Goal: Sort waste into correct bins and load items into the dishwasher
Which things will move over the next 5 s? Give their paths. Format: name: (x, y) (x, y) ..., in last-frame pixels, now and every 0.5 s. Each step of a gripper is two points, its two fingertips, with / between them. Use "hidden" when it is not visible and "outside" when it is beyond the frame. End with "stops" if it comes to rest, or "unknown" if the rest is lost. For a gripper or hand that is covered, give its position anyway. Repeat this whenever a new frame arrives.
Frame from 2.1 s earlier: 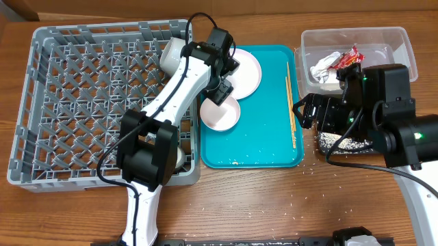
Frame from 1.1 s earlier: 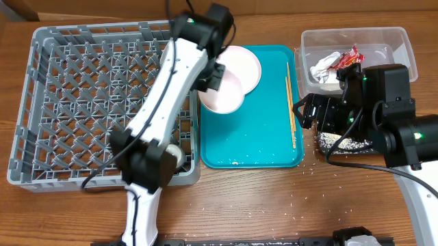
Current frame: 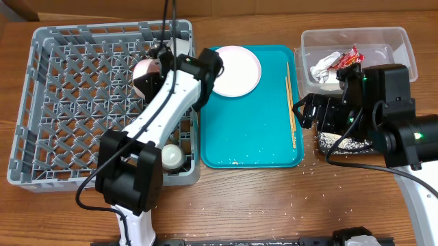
small pink bowl: (146, 79) (153, 86) (158, 87) (172, 102) (174, 104) stops
pink plate: (233, 71) (233, 71) (233, 71) (233, 71) (233, 71) (233, 71) (233, 71) (232, 73) (239, 80) (251, 89) (257, 95)
robot's left gripper: (134, 84)/(134, 84) (138, 91)/(138, 91) (143, 94)/(158, 92) (165, 103)/(183, 107) (216, 70)/(241, 70) (231, 87)/(245, 81) (231, 88)/(244, 83) (230, 92)/(241, 86) (238, 98)/(246, 97) (256, 108)/(268, 109) (230, 88)/(244, 86)

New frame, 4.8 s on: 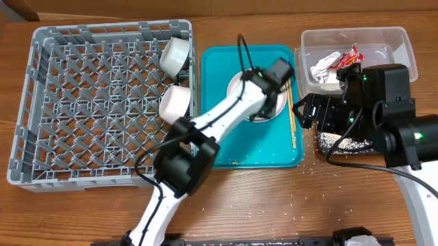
pink plate: (257, 95) (257, 95) (258, 93) (242, 69) hidden hidden (123, 32) (136, 48) stops
wooden chopstick: (290, 112) (290, 112) (290, 112) (290, 112) (290, 112) (290, 112) (290, 112) (290, 112) (290, 112) (290, 112) (267, 113)
wooden chopstick: (291, 96) (291, 96) (291, 96) (291, 96) (291, 96) (291, 96) (291, 96) (291, 96) (291, 96) (291, 96) (273, 95)
robot's left gripper: (248, 105)/(261, 106) (225, 88)/(235, 85) (230, 97)/(231, 97) (223, 82)/(223, 82) (139, 20)/(139, 20) (89, 17)/(89, 17) (103, 27)/(103, 27) (130, 34)/(152, 37) (266, 82)/(281, 83) (278, 96)/(291, 96) (276, 102)/(286, 102)

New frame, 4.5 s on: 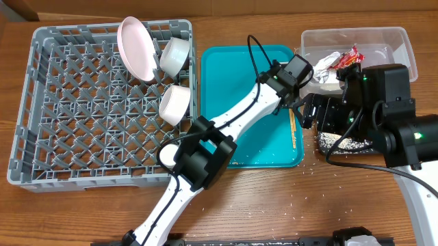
wooden chopstick: (290, 112) (267, 113) (245, 114) (224, 115) (221, 115) (229, 118) (162, 99) (146, 114) (155, 128) stops
wooden chopstick: (291, 96) (273, 95) (255, 94) (238, 94) stops
robot's left gripper: (278, 96)/(291, 96) (276, 102)/(286, 102) (249, 98)/(259, 97) (238, 85)/(248, 85) (217, 98)/(226, 96) (227, 103)/(227, 103) (161, 72)/(161, 72) (144, 98)/(144, 98) (149, 74)/(162, 73) (229, 75)/(248, 77) (233, 86)/(244, 84)

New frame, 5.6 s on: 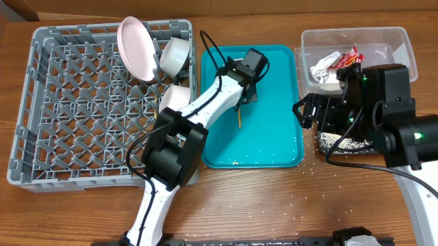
wooden chopstick: (238, 93) (233, 96) (184, 83) (154, 99) (145, 118) (145, 123) stops
robot's left gripper: (237, 93)/(240, 93) (234, 96)/(234, 96) (178, 87)/(178, 87) (148, 105)/(149, 105) (143, 117)/(143, 117) (143, 123)/(148, 123) (148, 105)/(156, 105) (142, 105)/(179, 101) stops
robot's right gripper: (296, 111)/(329, 116) (296, 111)/(329, 116) (296, 111)/(329, 116) (296, 111)/(329, 116) (296, 111)/(329, 116) (296, 111)/(329, 116) (296, 111)/(329, 116) (296, 111)/(329, 116) (297, 111)/(330, 116) (312, 151)/(347, 150) (322, 129)/(363, 121)

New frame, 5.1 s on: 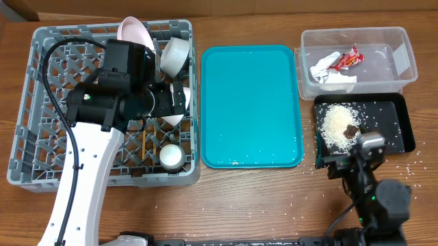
robot's left gripper: (143, 107)/(180, 101) (143, 107)/(180, 101) (143, 107)/(180, 101) (143, 107)/(180, 101) (126, 95)/(166, 93) (121, 141)/(159, 142) (128, 146)/(165, 148) stops
robot's right gripper: (319, 134)/(359, 126) (314, 141)/(352, 135) stops

